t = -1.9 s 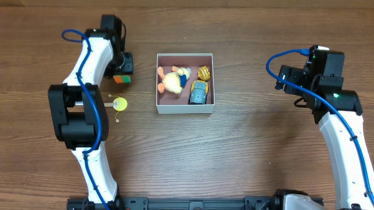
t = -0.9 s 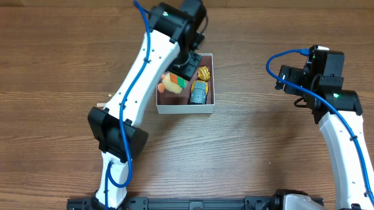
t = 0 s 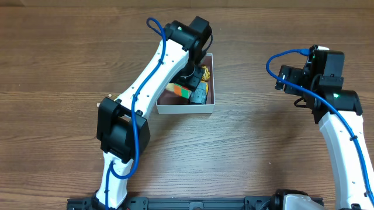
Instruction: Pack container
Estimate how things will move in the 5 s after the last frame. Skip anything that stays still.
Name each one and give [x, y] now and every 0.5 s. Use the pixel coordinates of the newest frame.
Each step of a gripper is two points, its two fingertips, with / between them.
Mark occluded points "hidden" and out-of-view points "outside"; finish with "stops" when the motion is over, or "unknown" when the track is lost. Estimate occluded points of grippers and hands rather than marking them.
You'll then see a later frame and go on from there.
multicolored puzzle cube: [183, 90] [175, 95] [174, 97] [174, 100] stops
robot's left gripper: [180, 85]/[192, 90] [173, 89]/[185, 95] [167, 86]/[187, 97] [162, 55]/[192, 65] [132, 62]/[165, 61] [89, 118]/[118, 97] [93, 133]/[98, 101] [96, 122]/[95, 97] [95, 118]/[98, 94] [97, 116]/[102, 94] [100, 119]/[106, 96]

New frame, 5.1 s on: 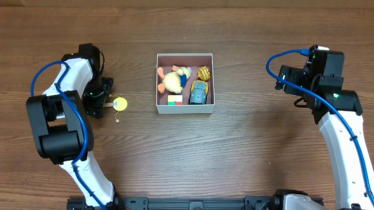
yellow rattle drum with wooden handle: [116, 104] [116, 104] [116, 104] [116, 104] [116, 104] [116, 104] [116, 105] [117, 108] [119, 105] [142, 91] [178, 70]
robot's left gripper: [99, 118]/[106, 95] [100, 117]/[108, 94] [101, 117]/[108, 95] [101, 117]/[109, 95] [101, 112]/[108, 91] [104, 113]/[111, 93] [107, 110]/[112, 98] [109, 107]/[111, 102] [110, 104]/[110, 102] [117, 85]/[118, 84] [168, 55]/[170, 54]

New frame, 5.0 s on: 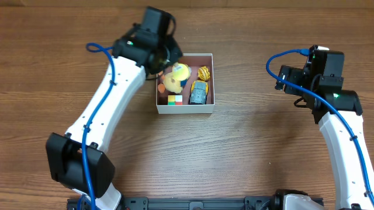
yellow rattle drum with wooden handle: [178, 70] [187, 88] [187, 93] stops
robot's left gripper: [168, 55]/[170, 54] [167, 65]/[193, 52] [144, 70]/[175, 61] [112, 99]/[146, 89] [127, 118]/[158, 107] [141, 99]/[172, 101] [123, 99]/[152, 104] [118, 107]/[148, 122] [117, 112]/[147, 125] stops

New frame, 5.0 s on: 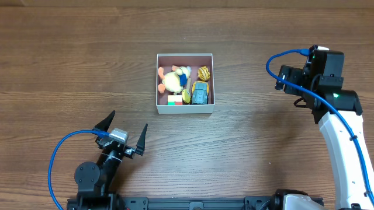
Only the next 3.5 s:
robot's right gripper: [281, 74]/[312, 80] [281, 74]/[312, 80] [290, 67]/[323, 72] [275, 105]/[307, 102] [272, 111]/[305, 107] [268, 113]/[299, 110] [267, 115]/[297, 113] [267, 115]/[297, 113]

